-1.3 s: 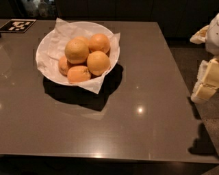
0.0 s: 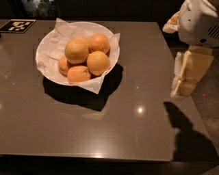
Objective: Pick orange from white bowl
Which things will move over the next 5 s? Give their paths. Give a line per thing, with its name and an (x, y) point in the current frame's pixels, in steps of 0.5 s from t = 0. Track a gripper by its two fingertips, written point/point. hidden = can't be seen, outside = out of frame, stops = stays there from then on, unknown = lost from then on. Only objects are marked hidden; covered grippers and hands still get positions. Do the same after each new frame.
robot gripper: (177, 97)/(164, 30) (155, 90)/(148, 25) (125, 77)/(125, 16) (108, 72)/(111, 15) (91, 66)/(98, 14) (83, 66)/(92, 17) (63, 67)/(76, 23) (61, 65)/(79, 25) (61, 63)/(81, 29) (62, 62)/(83, 33) (65, 62)/(84, 36)

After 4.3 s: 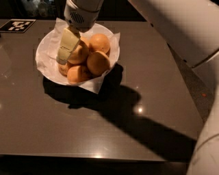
large orange: (77, 51) (77, 51) (77, 51) (77, 51) (77, 51) (77, 52) (75, 47) (72, 41) (68, 35) (75, 36) (82, 40)
robot gripper: (61, 62)/(82, 32) (64, 62)/(84, 35) (65, 62)/(84, 36) (65, 63)/(83, 38) (68, 63)/(83, 42) (69, 61)/(83, 43) (67, 56)/(81, 39) (63, 48)/(79, 33) (60, 41)/(76, 27) (64, 42)/(83, 27) (69, 46)/(91, 30)

